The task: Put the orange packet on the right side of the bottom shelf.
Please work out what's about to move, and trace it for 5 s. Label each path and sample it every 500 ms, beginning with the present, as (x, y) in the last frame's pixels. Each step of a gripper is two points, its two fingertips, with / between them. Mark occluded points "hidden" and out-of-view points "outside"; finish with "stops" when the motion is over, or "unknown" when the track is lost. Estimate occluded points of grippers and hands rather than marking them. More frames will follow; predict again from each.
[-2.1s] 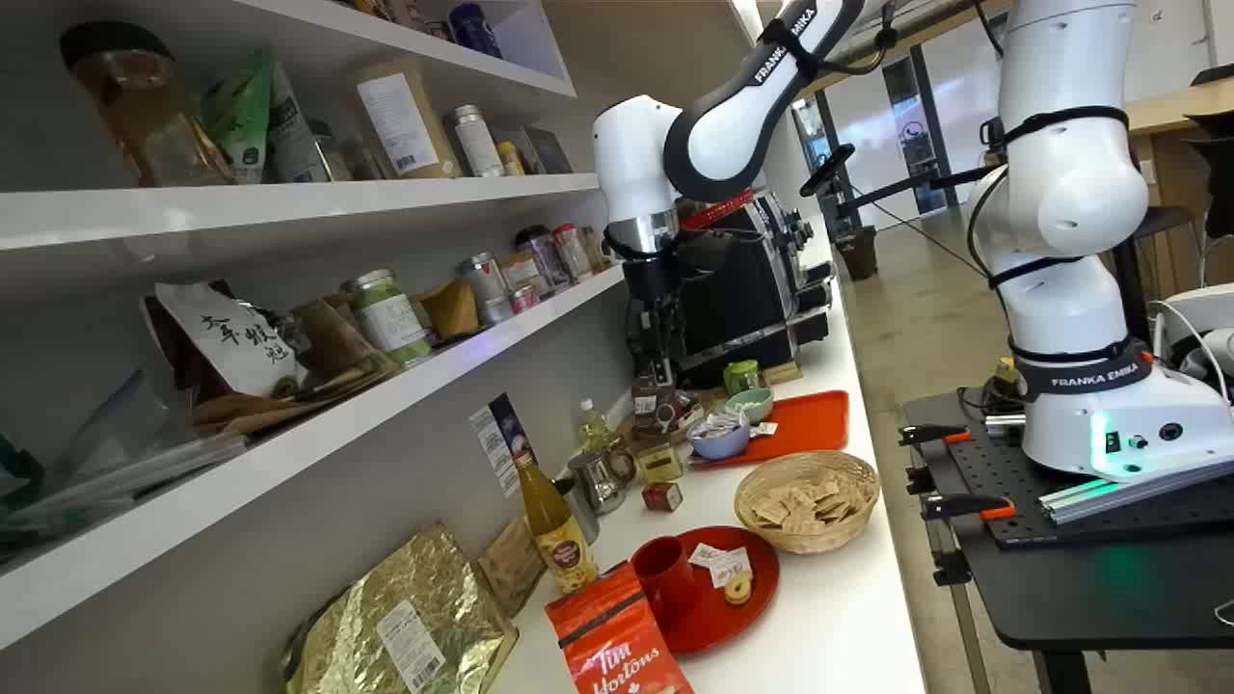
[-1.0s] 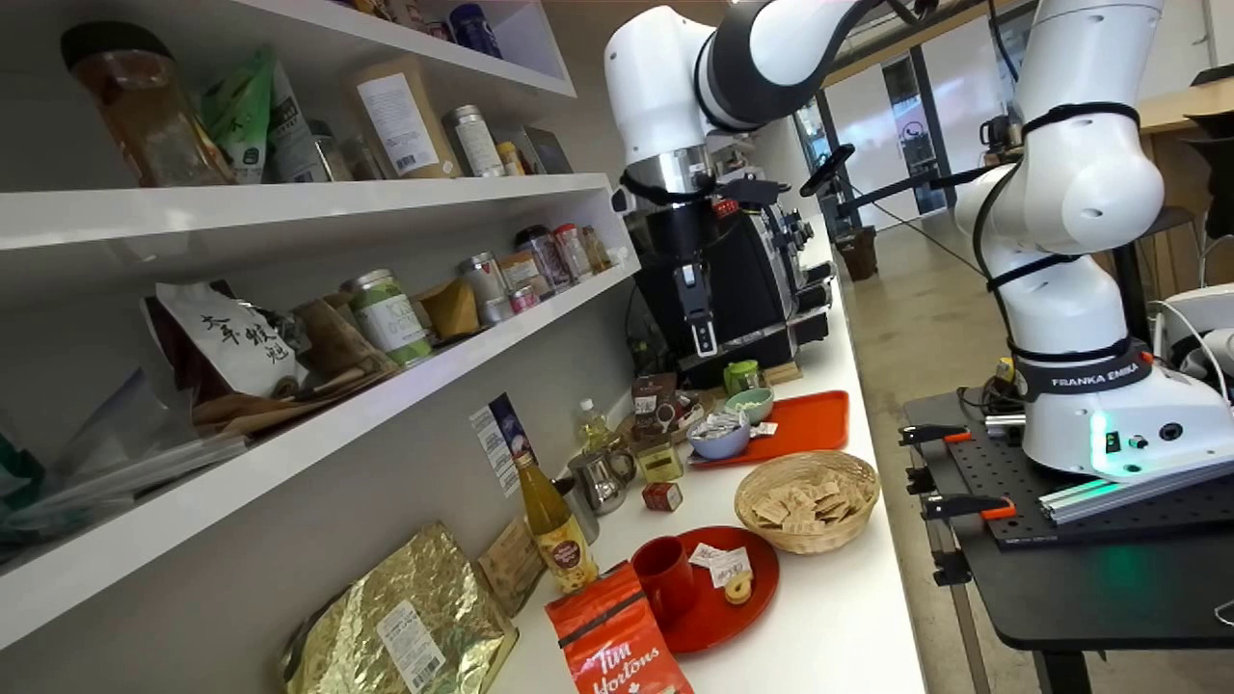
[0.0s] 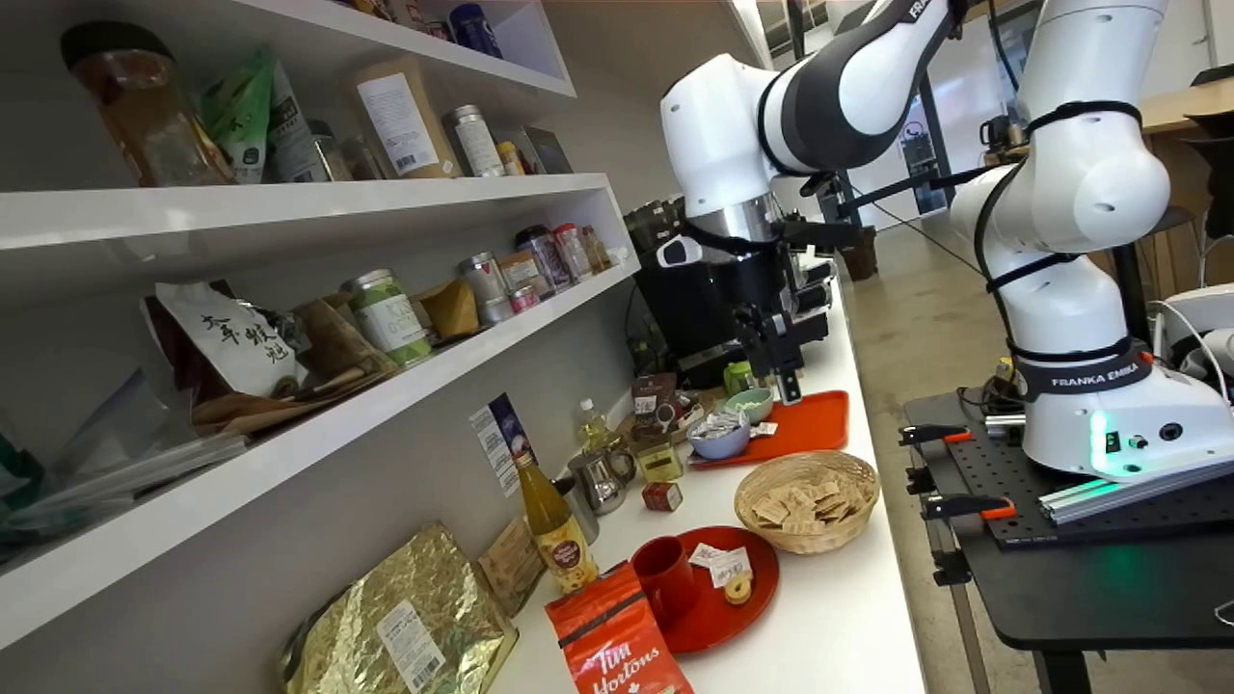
orange Tim Hortons coffee packet: (625, 663) (625, 663) (625, 663) (625, 663) (625, 663) (625, 663) (625, 663) (624, 663) (620, 655) (599, 607) (577, 560)
gripper: (759, 377)/(786, 402) (801, 439)/(848, 461) (764, 490)/(808, 521) (732, 539)/(778, 577) (749, 586)/(793, 631) (733, 653)/outside (659, 654)/outside (631, 669)/outside outside (637, 691)/(638, 692) (600, 630)/(600, 632)

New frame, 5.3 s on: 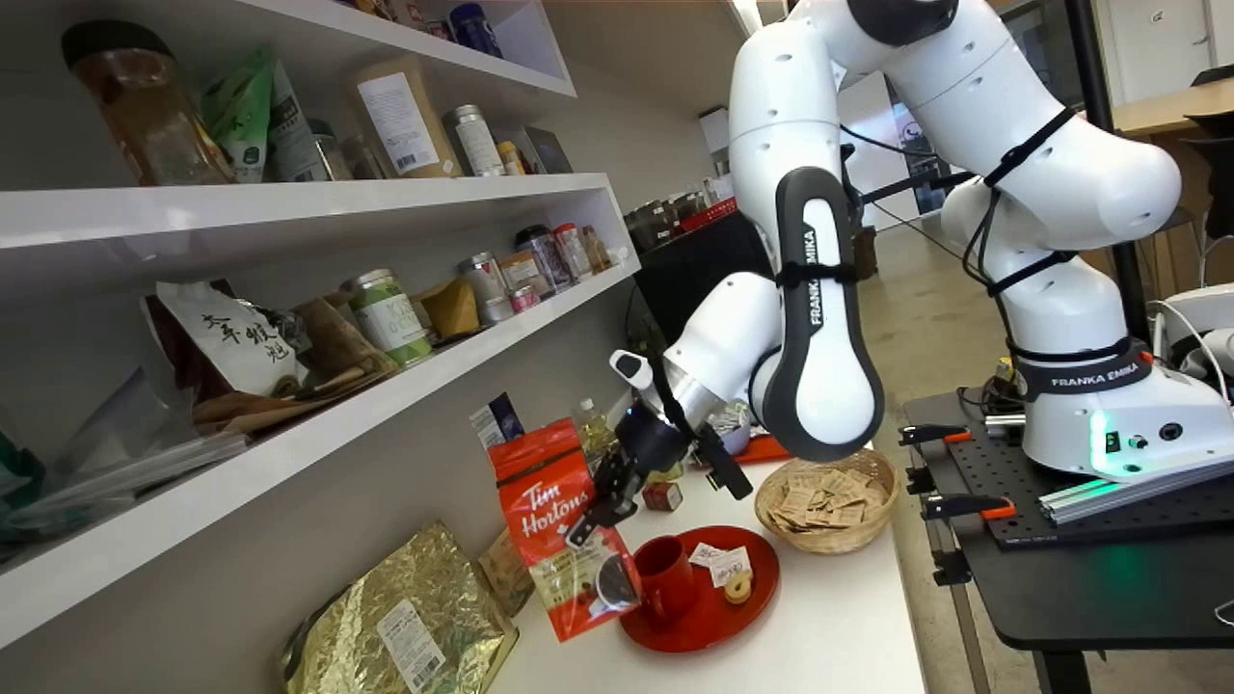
orange Tim Hortons coffee packet: (563, 528) (579, 426) (613, 354) (630, 308) (626, 279) (613, 257) (600, 236) (583, 233) (581, 242) stops
gripper: (568, 543)/(569, 544) (571, 430)/(571, 431) (614, 365)/(613, 366) (634, 312)/(633, 313) (632, 263)/(632, 264) (614, 248)/(614, 248) (596, 239)/(596, 239) (584, 227)/(583, 228) (576, 242)/(575, 243) stops

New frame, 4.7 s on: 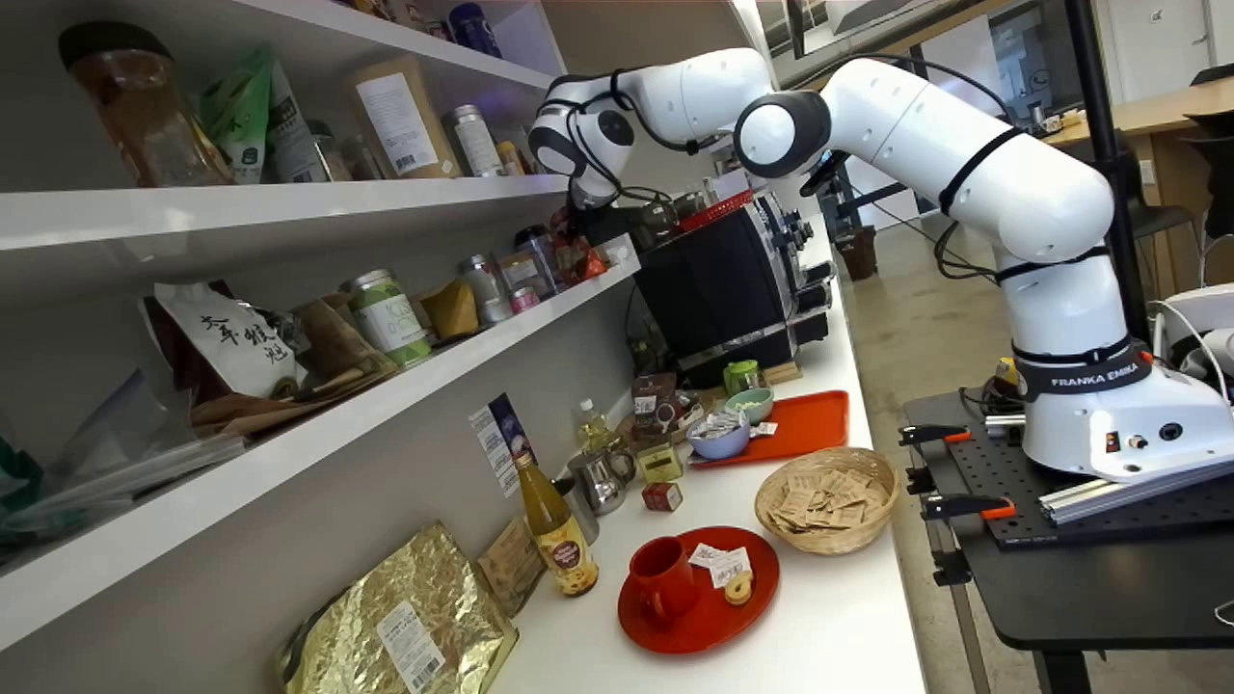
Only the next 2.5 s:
gripper: (575, 243)/(574, 244) (576, 246)/(566, 250) (584, 236)/(558, 249) (576, 203)/(546, 221) (582, 226)/(554, 242) (629, 295)/(612, 316)

